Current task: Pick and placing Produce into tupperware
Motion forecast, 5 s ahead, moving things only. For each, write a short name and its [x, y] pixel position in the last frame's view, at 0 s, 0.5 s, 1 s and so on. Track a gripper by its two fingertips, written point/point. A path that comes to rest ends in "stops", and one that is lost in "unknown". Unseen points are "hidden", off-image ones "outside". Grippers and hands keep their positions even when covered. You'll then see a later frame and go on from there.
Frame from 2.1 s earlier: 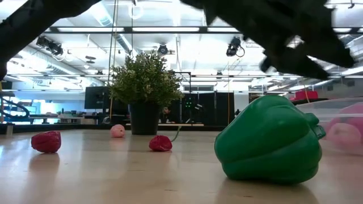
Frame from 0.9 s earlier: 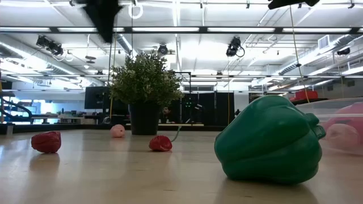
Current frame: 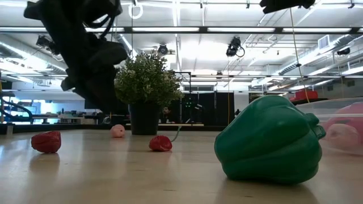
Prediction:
small pink fruit: [117, 131] [117, 131] [117, 131] [115, 131] [138, 118] [189, 100] [274, 82] [307, 103] [317, 131] stops
robot's left gripper: [110, 113]/[116, 111] [110, 114]/[122, 112] [107, 126]/[118, 126] [114, 128]/[122, 128] [124, 126]/[125, 126] [190, 59]/[190, 59] [283, 45]/[283, 44] [315, 85]/[320, 82] [207, 99]/[213, 99] [142, 0]/outside outside
robot's right gripper: [261, 5]/[264, 11] [261, 6]/[264, 12] [261, 6]/[264, 11] [261, 6]/[264, 11] [261, 6]/[264, 11] [261, 6]/[264, 11] [259, 4]/[263, 8] [259, 5]/[263, 9] [259, 5]/[264, 10] [264, 13]/[267, 20] [249, 26]/[251, 35]

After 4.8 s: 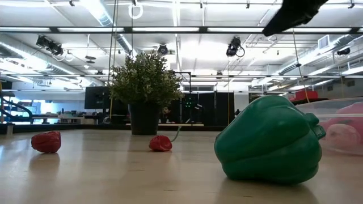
red chili with stem: [162, 143] [162, 143] [162, 143] [162, 143] [162, 143] [168, 142] [177, 141] [200, 141] [266, 84] [301, 87] [327, 110]
robot's right gripper: [264, 33]/[266, 35] [227, 49]/[230, 62] [177, 107]/[185, 115] [170, 125]/[182, 131] [171, 123]/[182, 129] [172, 123]/[180, 127] [173, 141]/[178, 143] [173, 137]/[173, 137] [217, 68]/[217, 68] [298, 67]/[298, 67] [286, 63]/[286, 64]

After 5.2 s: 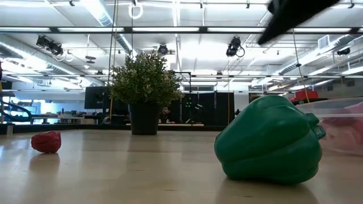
green bell pepper: [269, 141] [269, 141] [269, 141] [269, 141] [269, 141] [269, 141] [269, 141] [269, 143] [278, 143] [303, 141] [309, 139]
robot's right gripper: [265, 44]/[262, 47] outside/[234, 5] outside/[242, 19] outside/[252, 51] [282, 38]/[266, 84] outside/[217, 35] [245, 8]/[237, 60] [257, 120]/[248, 132] [277, 168]/[262, 159] [293, 176]/[272, 161] [303, 176]/[288, 164]

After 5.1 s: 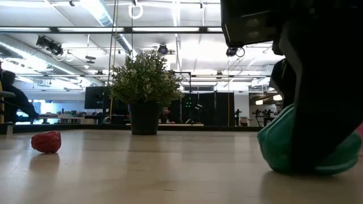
green bell pepper: [309, 138] [301, 43] hidden hidden hidden hidden hidden hidden hidden hidden hidden
robot's left gripper: outside outside outside outside outside outside [94, 26]/[96, 24] [83, 82]/[85, 79] [73, 112]/[73, 109] [56, 89]/[47, 80] [56, 128]/[38, 121]
robot's right gripper: [304, 172]/[291, 162] [286, 57]/[282, 73] [325, 71]/[330, 70] [359, 123]/[362, 113] [359, 126]/[360, 116] [335, 70]/[344, 77] [308, 18]/[311, 39] [295, 19]/[297, 37] [272, 35]/[277, 46] [269, 38]/[274, 48] [268, 37]/[273, 47]

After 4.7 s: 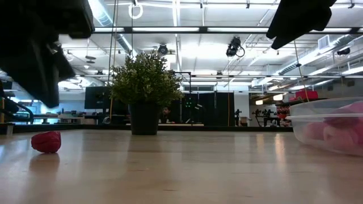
wrinkled red pepper: [46, 142] [46, 142] [53, 140] hidden hidden [292, 60] [339, 86] [343, 105] [345, 114] stops
robot's left gripper: [52, 105]/[42, 98] [60, 129]/[38, 121] [62, 154]/[45, 156] [107, 119]/[107, 119] outside [298, 53]/[301, 50] [339, 72]/[346, 69] [315, 81]/[338, 70] outside outside outside
robot's right gripper: [269, 38]/[274, 48] [268, 37]/[273, 47] [268, 36]/[273, 47] [267, 36]/[272, 47] [262, 14]/[269, 27] outside outside outside outside outside outside

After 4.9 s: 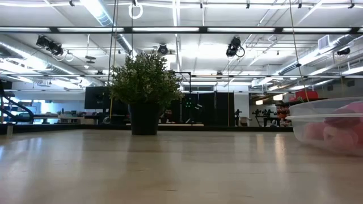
robot's right gripper: outside outside outside outside outside outside outside outside/[265, 13] [277, 4]/[266, 26] [277, 4]/[266, 26] outside/[265, 20]

